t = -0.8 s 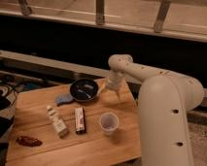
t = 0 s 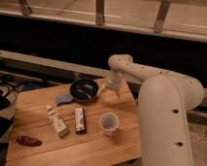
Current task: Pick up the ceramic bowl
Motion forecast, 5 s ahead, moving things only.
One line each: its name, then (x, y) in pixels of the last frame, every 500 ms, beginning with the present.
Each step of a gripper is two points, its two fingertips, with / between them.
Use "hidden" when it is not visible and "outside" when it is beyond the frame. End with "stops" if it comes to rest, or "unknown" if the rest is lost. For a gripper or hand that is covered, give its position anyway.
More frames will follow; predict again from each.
robot's right gripper: (98, 96)/(117, 99) (98, 96)/(117, 99) (98, 96)/(117, 99) (98, 97)/(116, 99) (97, 97)/(116, 100) (96, 98)/(115, 100) (96, 99)/(114, 101) (95, 100)/(114, 101) (95, 101)/(114, 102) stops

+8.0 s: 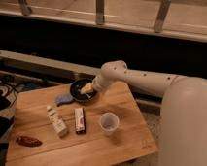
black ceramic bowl: (84, 91) (84, 91) (84, 91) (84, 91) (84, 91) (83, 90) (82, 91) (80, 94) (80, 94) (82, 91) (84, 87)
blue sponge: (64, 99) (64, 99) (64, 99) (64, 99) (64, 99) (64, 100) (62, 100) (60, 100) stops
robot's right gripper: (82, 93)/(101, 93) (82, 90)/(101, 92) (81, 89)/(99, 91) (82, 92)/(99, 93) (82, 94)/(99, 95) (84, 93)/(98, 95) (86, 93)/(99, 95) (91, 95)/(94, 96) (93, 91)/(95, 92) (96, 88)/(97, 88) (98, 83)/(99, 84)

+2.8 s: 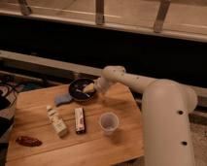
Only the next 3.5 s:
black ceramic bowl: (83, 90) (81, 93) (79, 95) (81, 93) (84, 88) (85, 86) stops
blue sponge: (63, 100) (61, 100) (58, 100) stops
robot's right gripper: (85, 92)/(101, 95) (88, 95)/(96, 96) (92, 95)/(94, 95) (95, 89)/(96, 89) (98, 84)/(99, 84) (99, 82)/(101, 83) stops

